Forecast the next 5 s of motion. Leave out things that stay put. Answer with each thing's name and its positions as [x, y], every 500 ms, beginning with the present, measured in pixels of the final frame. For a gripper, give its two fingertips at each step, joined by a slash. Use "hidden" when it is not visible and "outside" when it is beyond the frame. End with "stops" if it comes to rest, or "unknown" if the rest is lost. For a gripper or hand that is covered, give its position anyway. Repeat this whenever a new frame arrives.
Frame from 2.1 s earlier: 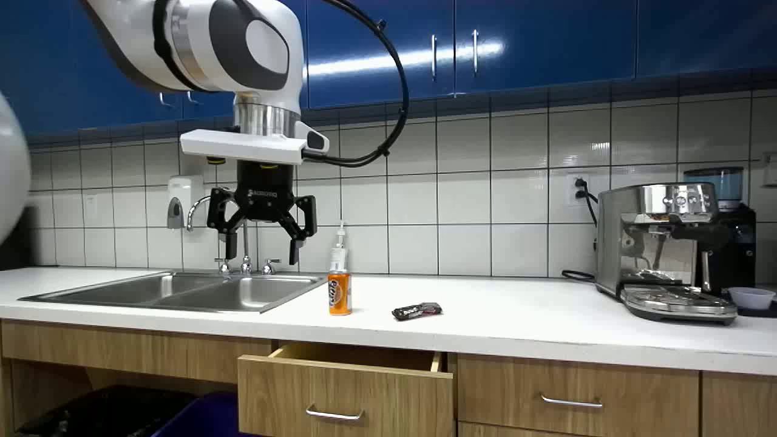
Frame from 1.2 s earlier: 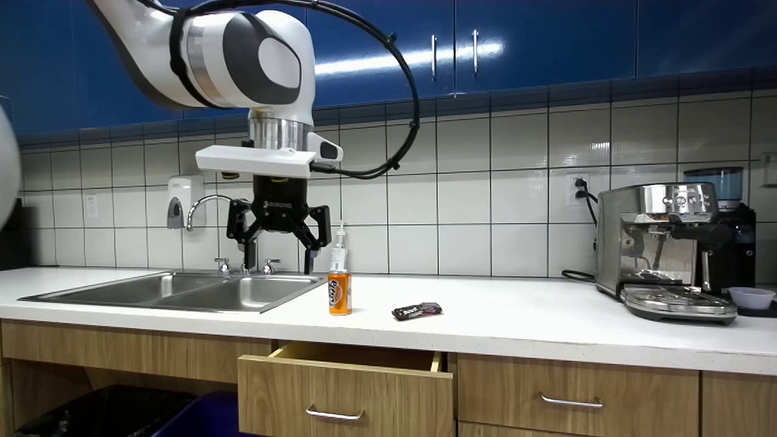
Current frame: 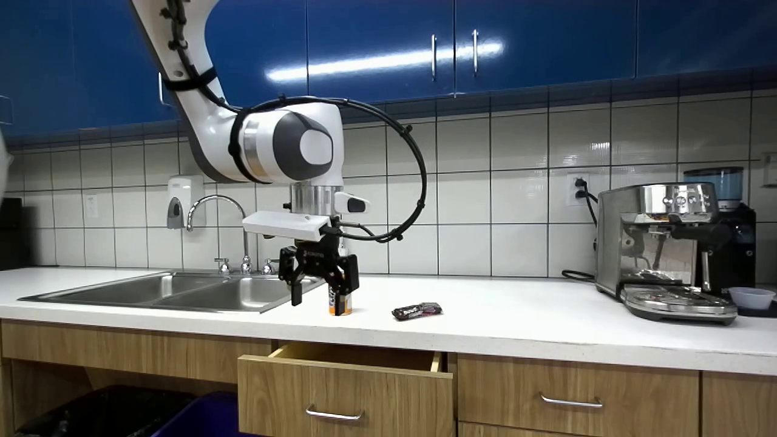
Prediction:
gripper: [340, 314]/[298, 306] [340, 313]/[298, 305] [340, 313]/[298, 305] [343, 312]/[301, 305] [361, 314]/[318, 312] [362, 324]/[321, 324] [360, 331]/[319, 331] [351, 341]/[311, 341] [351, 351]/[310, 351] [346, 357]/[305, 357] [342, 362]/[301, 360]

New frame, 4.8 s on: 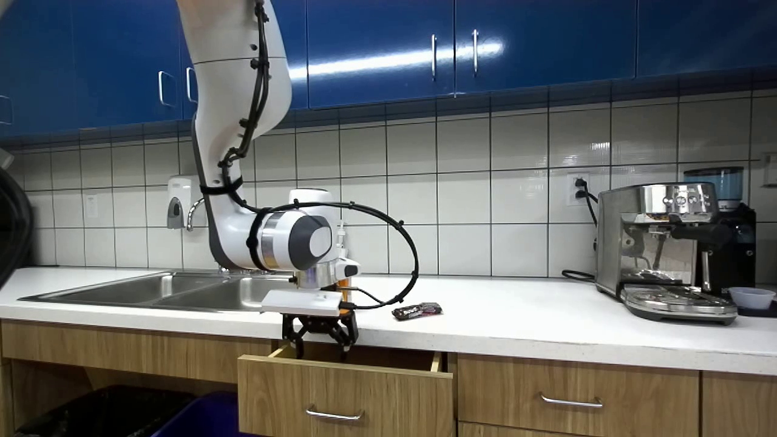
wooden drawer: [348, 391] [348, 391] [347, 391] [346, 392] [341, 393] [337, 394] stops
gripper: [342, 360]/[301, 358] [342, 364]/[301, 362] [341, 365]/[301, 361] [334, 365]/[292, 361] [326, 371]/[282, 367] [320, 377]/[275, 373] [315, 382]/[269, 378] [312, 385]/[265, 382] [316, 378]/[270, 375] [322, 381]/[276, 377] [322, 389]/[276, 385]

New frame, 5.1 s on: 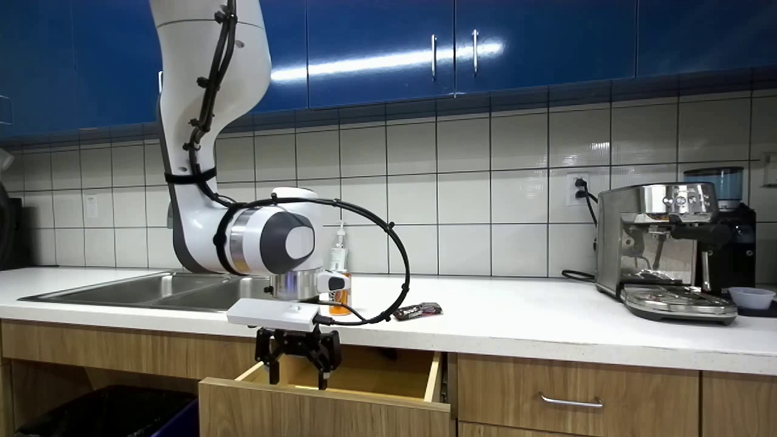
gripper: [321, 389]/[275, 385] [315, 391]/[269, 387] [308, 397]/[261, 391] [304, 401]/[257, 395] [304, 401]/[257, 393] [311, 365]/[266, 359] [329, 308]/[287, 306] [339, 285]/[300, 284] [341, 284]/[301, 283] [351, 270]/[314, 269] [357, 266]/[322, 265]

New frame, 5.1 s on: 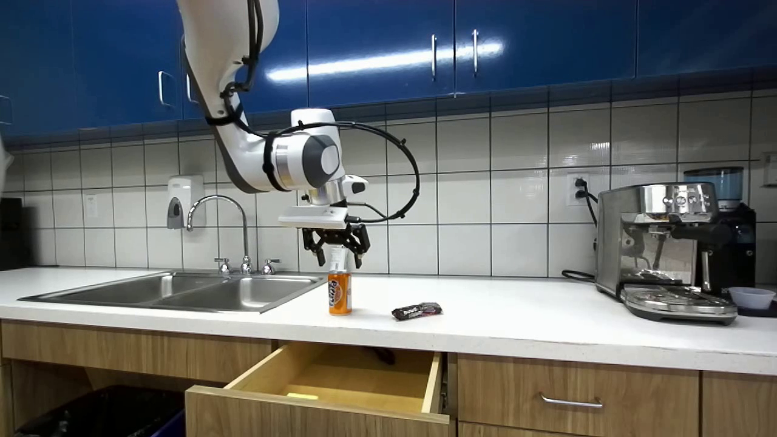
gripper: [358, 266]/[323, 265] [358, 267]/[325, 266] [356, 274]/[323, 274] [356, 282]/[324, 281] [357, 285]/[325, 284] [352, 287]/[329, 287] [351, 287]/[330, 287] [351, 282]/[330, 281] [348, 280]/[325, 279] [346, 287]/[321, 287] [354, 292]/[327, 292]

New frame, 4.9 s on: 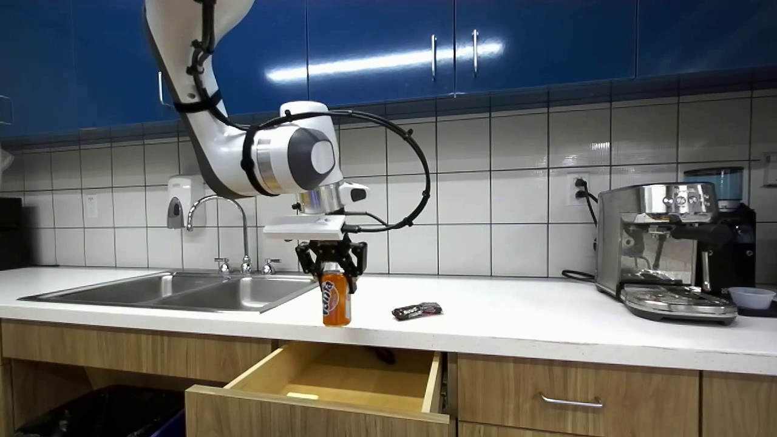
orange Fanta can: [335, 299] [348, 305] [351, 317] [354, 331] [358, 347] [361, 364] [367, 374] [371, 378] [371, 381] [371, 385] [370, 388]
gripper: [352, 291]/[326, 291] [365, 298]/[337, 298] [368, 308]/[340, 308] [370, 322]/[342, 322] [376, 339]/[348, 339] [376, 355]/[348, 354] [383, 366]/[355, 364] [386, 370]/[358, 369] [385, 377]/[357, 376] [385, 382]/[357, 380] [394, 376]/[353, 374]

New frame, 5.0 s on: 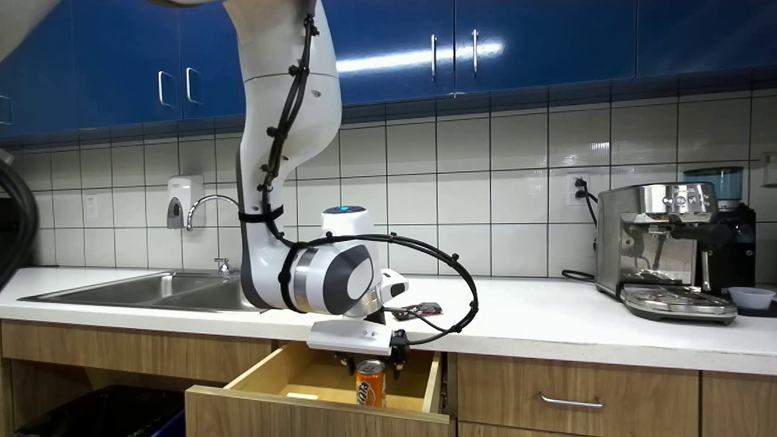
gripper: [394, 376]/[353, 374] [393, 367]/[351, 366] [388, 360]/[345, 359] [375, 352]/[330, 351] [370, 353]/[325, 351] [368, 355]/[322, 354] [352, 366]/[305, 363] [331, 367]/[285, 359] [332, 361]/[285, 353] [332, 362]/[284, 355] [315, 364]/[268, 355]

